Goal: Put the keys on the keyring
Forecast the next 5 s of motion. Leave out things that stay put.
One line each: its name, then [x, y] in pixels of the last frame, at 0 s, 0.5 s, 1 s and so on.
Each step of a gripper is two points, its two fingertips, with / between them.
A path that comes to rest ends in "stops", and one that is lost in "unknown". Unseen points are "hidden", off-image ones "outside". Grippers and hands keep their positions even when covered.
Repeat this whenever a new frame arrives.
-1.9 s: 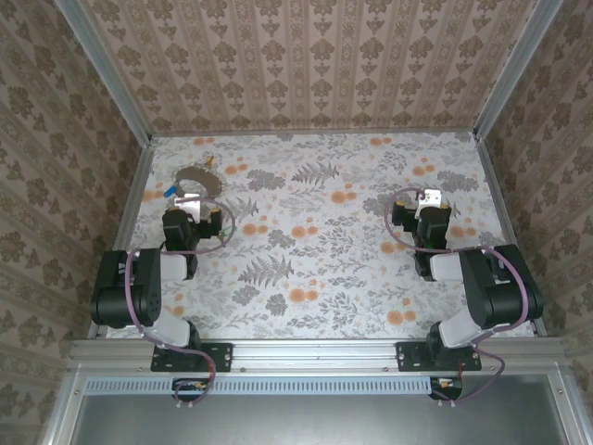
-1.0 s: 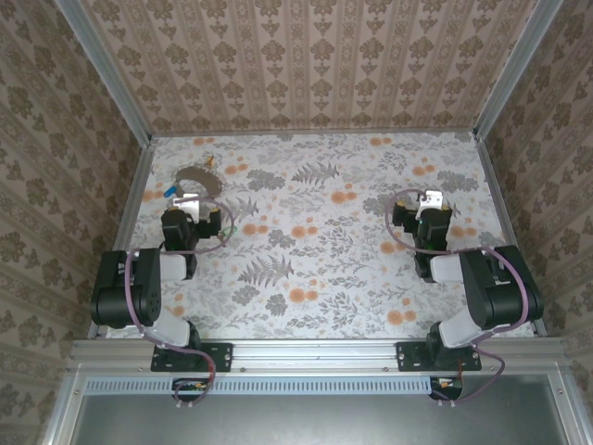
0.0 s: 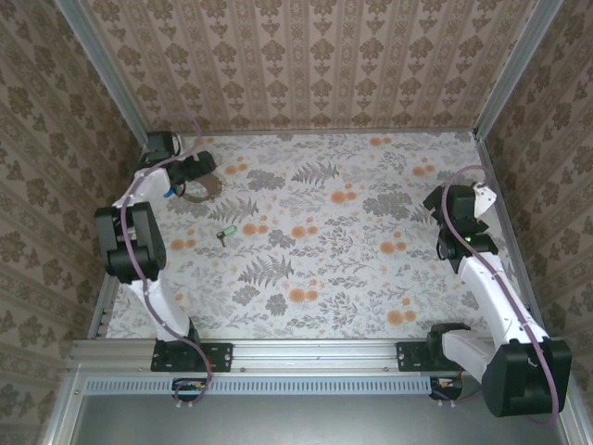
metal keyring plate with blue and yellow keys: [197, 182] [197, 183] [225, 202] [263, 220] [290, 232] stops
key with green tag: [226, 234] [226, 234] [226, 234] hidden [227, 236] [227, 236] [227, 236] [228, 237] [230, 237] [231, 237] [292, 224]
robot's left gripper: [183, 176]/[209, 164] [206, 189]/[230, 178] [245, 209]/[269, 202] [309, 237]/[333, 244] [253, 216]/[280, 217] [217, 238]/[230, 232] [220, 231]/[228, 228] [218, 230]/[225, 228] [222, 231]/[226, 230] [229, 230]/[229, 230] [271, 209]/[271, 209]
robot's right gripper: [442, 196]/[470, 219] [423, 213]/[451, 234] [415, 207]/[443, 227] [414, 203]/[440, 225] [378, 202]/[400, 212] [342, 229]/[358, 228] [348, 226]/[369, 224] [352, 227]/[374, 224] [353, 227]/[376, 225] [354, 226]/[375, 224] [321, 234]/[330, 219]

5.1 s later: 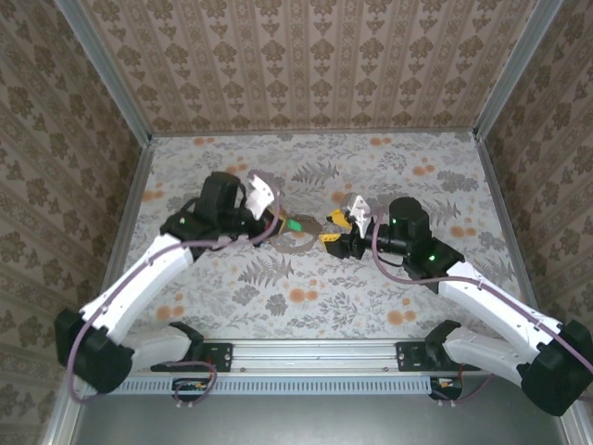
key with green tag: [292, 224] [305, 260] [315, 261] [317, 263] hidden hidden hidden [369, 274] stops
robot's left gripper: [283, 221]/[283, 221] [302, 255]/[302, 256] [311, 257]/[311, 257] [315, 256]/[315, 256] [303, 219]/[309, 259] [263, 210]/[288, 222] [236, 225]/[263, 224] [232, 230]/[258, 228] [223, 243]/[244, 237] [217, 258]/[235, 249] [220, 260]/[237, 251]
robot's right gripper: [319, 236]/[328, 219] [319, 266]/[319, 249] [318, 260]/[318, 251] [319, 258]/[319, 253] [339, 255]/[339, 255] [385, 273]/[385, 272] [370, 270]/[370, 270] [351, 264]/[355, 254] [299, 200]/[307, 194] [284, 214]/[291, 209] [287, 211]/[293, 207]

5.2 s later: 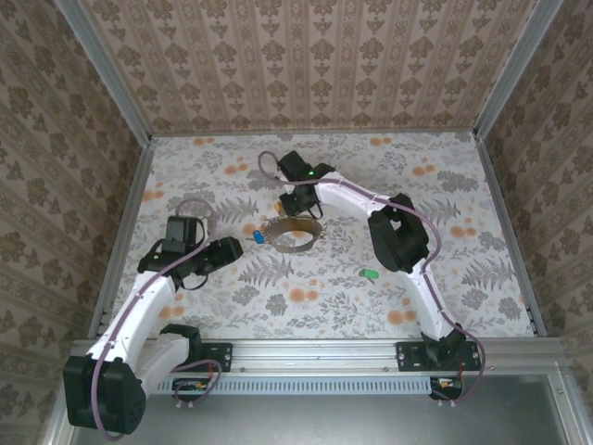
metal keyring plate with blue and yellow keys: [292, 233] [292, 233] [292, 233] [284, 233] [280, 233] [280, 233] [280, 233] [280, 233] [280, 233] [280, 233] [283, 239]
robot's left gripper: [222, 259]/[239, 250] [233, 255]/[252, 250] [239, 255]/[257, 253] [239, 252]/[257, 250] [227, 252]/[243, 246] [229, 256]/[244, 249] [230, 256]/[246, 249] [231, 255]/[246, 249] [231, 257]/[246, 251] [242, 248]/[258, 250] [273, 241]/[282, 262]
robot's right gripper: [291, 208]/[297, 205] [328, 201]/[338, 204] [327, 227]/[333, 231] [313, 236]/[319, 239] [277, 258]/[282, 259] [298, 231]/[304, 230] [299, 242]/[305, 241] [301, 243]/[306, 241] [304, 244]/[308, 242] stops

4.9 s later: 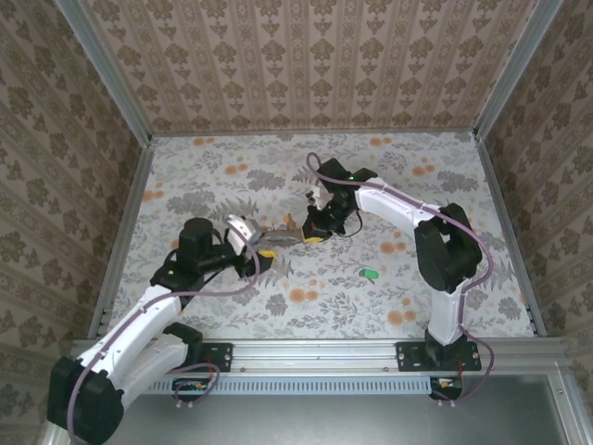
metal keyring plate with blue and yellow keys: [280, 236] [296, 249] [299, 255] [298, 253] [296, 254] [295, 253] [293, 251] [292, 252] [290, 254] [292, 256] [295, 255]
robot's left gripper: [263, 234]/[275, 253] [284, 246]/[288, 270] [294, 247]/[296, 257] [288, 238]/[291, 249] [287, 239]/[289, 250] [289, 238]/[291, 247] [290, 237]/[292, 245] [290, 239]/[291, 239] [284, 235]/[284, 235] [287, 239]/[287, 239] [290, 242]/[290, 242]
robot's right gripper: [305, 241]/[305, 241] [302, 244]/[303, 245] [300, 244]/[301, 244] [299, 243]/[299, 243] [297, 242]/[297, 242] [294, 243]/[294, 243] [292, 240]/[292, 240] [293, 236]/[295, 242] [312, 221]/[317, 222] [304, 246]/[304, 235] [301, 245]/[300, 234]

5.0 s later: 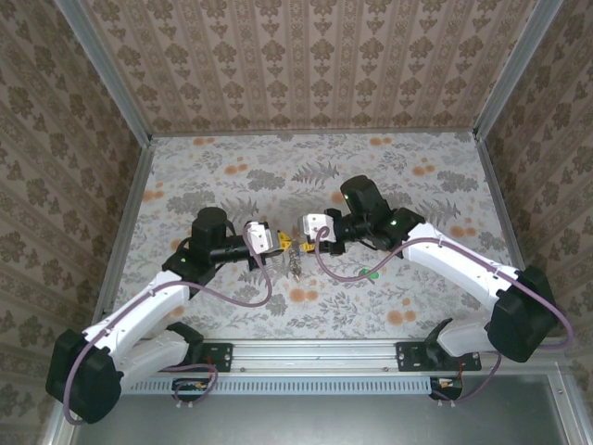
robot's left gripper: [290, 242]/[290, 242] [290, 242]/[290, 242] [290, 241]/[290, 242] [289, 236]/[290, 243] [287, 231]/[290, 244] [278, 221]/[281, 232] [291, 228]/[293, 234] [293, 234]/[293, 234] [294, 237]/[294, 237] stops
robot's right gripper: [301, 245]/[300, 235] [297, 243]/[296, 240] [294, 244]/[294, 239] [297, 236]/[297, 235] [296, 230]/[296, 229] [294, 232]/[295, 231] [294, 234]/[294, 234] [294, 237]/[294, 237] [301, 246]/[301, 236] [302, 240]/[302, 233] [300, 240]/[300, 235]

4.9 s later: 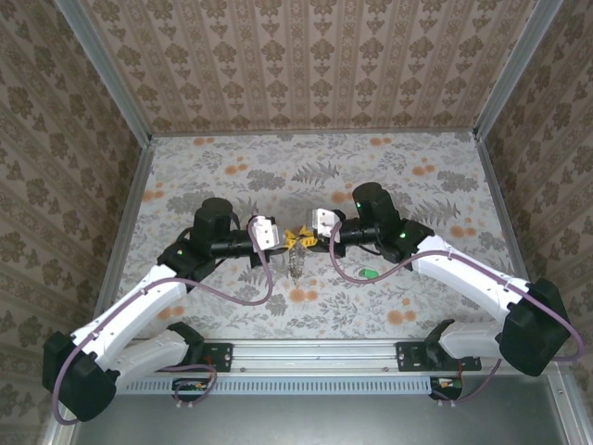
metal keyring plate with blue and yellow keys: [296, 255] [297, 254] [300, 245] [298, 248] [296, 250] [295, 247] [293, 242] [292, 241] [292, 248] [293, 256] [296, 258]
robot's left gripper: [294, 240]/[294, 240] [294, 239]/[294, 239] [283, 233]/[285, 243] [284, 226]/[287, 237] [290, 233]/[290, 233] [291, 227]/[291, 228] [290, 219]/[291, 224] [289, 221]/[289, 221] [288, 221]/[288, 222] [291, 242]/[291, 242] [295, 245]/[295, 245]
robot's right gripper: [300, 241]/[301, 235] [299, 240]/[299, 239] [301, 231]/[301, 230] [300, 227]/[300, 226] [297, 233]/[297, 232] [296, 228]/[296, 228] [294, 223]/[294, 223] [292, 222]/[292, 221] [291, 224]/[291, 223] [298, 249]/[299, 238] [300, 246]/[300, 245]

